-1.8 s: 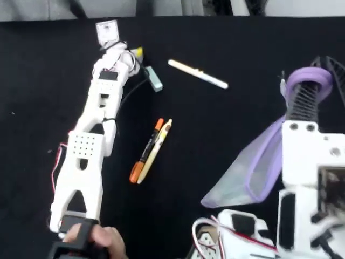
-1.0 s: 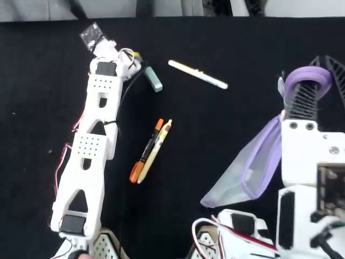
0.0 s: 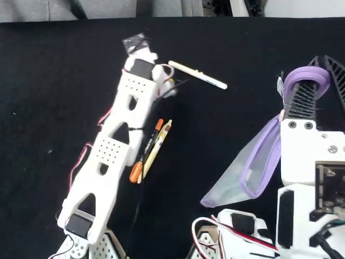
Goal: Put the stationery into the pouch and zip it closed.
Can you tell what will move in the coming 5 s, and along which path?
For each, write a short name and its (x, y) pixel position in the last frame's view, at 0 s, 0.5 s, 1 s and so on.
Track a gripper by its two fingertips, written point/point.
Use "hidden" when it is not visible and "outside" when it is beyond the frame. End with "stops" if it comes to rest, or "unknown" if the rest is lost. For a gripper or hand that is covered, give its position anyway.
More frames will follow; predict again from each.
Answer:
yellow patterned pen: (155, 152) (153, 158) (151, 163) (151, 163) (151, 163) (151, 163) (151, 163) (152, 163) (152, 162) (148, 158) (131, 139)
left gripper: (158, 89)/(170, 84) (160, 111)/(173, 111) (162, 133)/(175, 138) (159, 143)/(172, 150) (156, 153)/(170, 162) (153, 163)/(167, 174) (153, 155)/(172, 167) (153, 149)/(175, 160) (158, 146)/(176, 154) (157, 139)/(168, 145) (128, 118)/(139, 119)
right gripper: (317, 56)/(325, 55) (317, 56)/(325, 55) (318, 57)/(326, 56) (318, 57)/(326, 56) (318, 57)/(326, 56) (319, 57)/(327, 56) (319, 57)/(327, 56) (319, 57)/(327, 56) (318, 57)/(326, 56) (318, 57)/(325, 56) (308, 60)/(316, 59)

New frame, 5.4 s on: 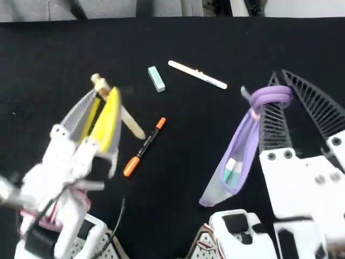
yellow patterned pen: (119, 107) (173, 133) (201, 145) (223, 156) (234, 170) (234, 173) (229, 172) (231, 164) stops
left gripper: (99, 87)/(115, 88) (160, 108)/(179, 121) (193, 120)/(212, 139) (223, 132)/(239, 151) (243, 147)/(255, 164) (246, 155)/(256, 171) (228, 140)/(249, 169) (188, 125)/(211, 150) (150, 124)/(173, 136) (139, 126)/(159, 133) (146, 128)/(163, 134)

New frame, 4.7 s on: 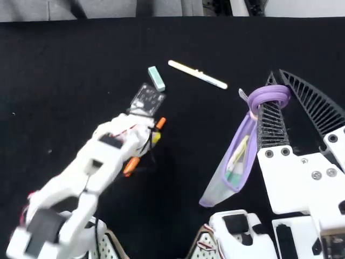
orange and black marker: (144, 147) (144, 147) hidden hidden (137, 103) (193, 146) (234, 147) (220, 151) (188, 131) (172, 125) (189, 140)
left gripper: (141, 128)/(160, 135) (147, 129)/(163, 135) (151, 130)/(162, 135) (143, 118)/(153, 122) (139, 86)/(151, 93) (195, 136)/(208, 151) (247, 146)/(253, 162) (233, 152)/(239, 168) (194, 126)/(203, 139) (170, 117)/(183, 127) (185, 132)/(199, 144)
right gripper: (272, 71)/(279, 69) (272, 71)/(280, 69) (272, 71)/(279, 69) (272, 71)/(279, 69) (272, 71)/(279, 69) (272, 71)/(279, 69) (269, 67)/(276, 65) (284, 66)/(292, 64) (293, 66)/(301, 65) stops

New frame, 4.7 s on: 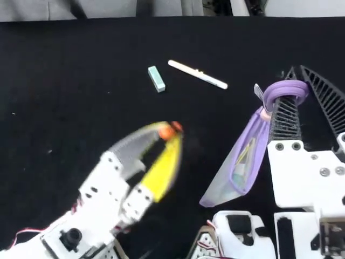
purple mesh pouch: (239, 162) (239, 162) (239, 161) (238, 160) (231, 154) (232, 156) (238, 161) (220, 160) (177, 157) (154, 164) (151, 166)
yellow patterned pen: (236, 164) (236, 164) (236, 164) (235, 163) (229, 159) (229, 159) (234, 162) (219, 163) (179, 162) (165, 156) (164, 154)
orange and black marker: (171, 131) (201, 147) (232, 163) (236, 163) (229, 158) (226, 162) (231, 169) (218, 167) (181, 167) (171, 166) (170, 166)
left gripper: (167, 123)/(181, 133) (196, 138)/(211, 151) (226, 152)/(241, 168) (237, 151)/(249, 164) (232, 143)/(241, 154) (227, 137)/(243, 155) (204, 127)/(230, 157) (138, 120)/(173, 146) (66, 130)/(106, 138) (42, 130)/(87, 136) (93, 121)/(135, 144)
right gripper: (293, 66)/(301, 65) (293, 67)/(301, 65) (292, 67)/(300, 65) (293, 67)/(300, 66) (292, 66)/(299, 65) (292, 66)/(299, 65) (293, 68)/(301, 66) (252, 64)/(259, 62) (149, 53)/(154, 48) (129, 70)/(133, 65) (130, 74)/(134, 70)

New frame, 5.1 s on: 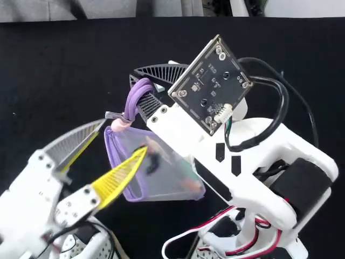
purple mesh pouch: (151, 166) (152, 165) (154, 165) (153, 166) (152, 165) (154, 164) (152, 166) (154, 165) (153, 167) (140, 172) (120, 178)
yellow patterned pen: (164, 154) (165, 154) (166, 153) (164, 154) (164, 154) (166, 153) (165, 154) (166, 157) (161, 173) (144, 182) (118, 180)
orange and black marker: (170, 166) (172, 166) (173, 166) (171, 167) (171, 167) (173, 166) (171, 167) (172, 168) (163, 173) (146, 177) (123, 187)
left gripper: (106, 119)/(147, 146) (111, 106)/(150, 136) (116, 93)/(152, 126) (105, 88)/(133, 100) (107, 87)/(143, 108) (116, 74)/(145, 102) (104, 68)/(139, 93) (101, 61)/(113, 68) (66, 59)/(74, 63) (41, 60)/(50, 63) (12, 65)/(25, 70)
right gripper: (130, 74)/(134, 70) (133, 76)/(138, 71) (137, 78)/(142, 73) (136, 82)/(142, 74) (136, 82)/(142, 74) (137, 82)/(142, 74) (136, 82)/(142, 74) (135, 82)/(140, 74) (130, 86)/(165, 45) (131, 98)/(182, 42) (106, 155)/(143, 70)

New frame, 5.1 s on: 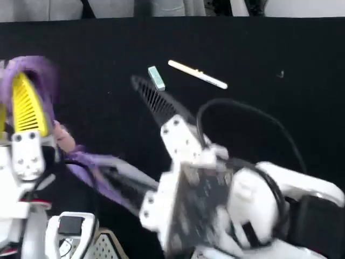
purple mesh pouch: (116, 180) (100, 189) (98, 188) (93, 186) (92, 184) (92, 184) (92, 183) (113, 178) (118, 161) (118, 141) (118, 122)
yellow patterned pen: (112, 179) (109, 175) (106, 174) (104, 173) (103, 171) (103, 170) (103, 170) (116, 176) (116, 165) (111, 151) (106, 136)
orange and black marker: (119, 189) (118, 188) (120, 186) (115, 186) (113, 185) (112, 185) (112, 185) (122, 186) (121, 173) (116, 157) (110, 141)
cream highlighter pen: (198, 74) (198, 74) (198, 74) (198, 74) (198, 74) (197, 74) (205, 42) (236, 10) (237, 32) (229, 67) (221, 102)
left gripper: (5, 66)/(19, 72) (15, 58)/(21, 59) (0, 54)/(1, 56) (3, 22)/(9, 25) (16, 19)/(25, 23) (20, 18)/(29, 23) (23, 19)/(33, 23) (110, 10)/(117, 13) (110, 6)/(118, 9) (84, 3)/(92, 6) (58, 1)/(67, 3)
right gripper: (100, 168)/(132, 77) (142, 143)/(182, 66) (194, 24)/(221, 8) (222, 52)/(245, 36) (215, 81)/(229, 65) (214, 87)/(221, 78) (219, 64)/(226, 58) (238, 31)/(248, 26) (230, 57)/(244, 50) (214, 97)/(232, 89) (198, 138)/(220, 127)

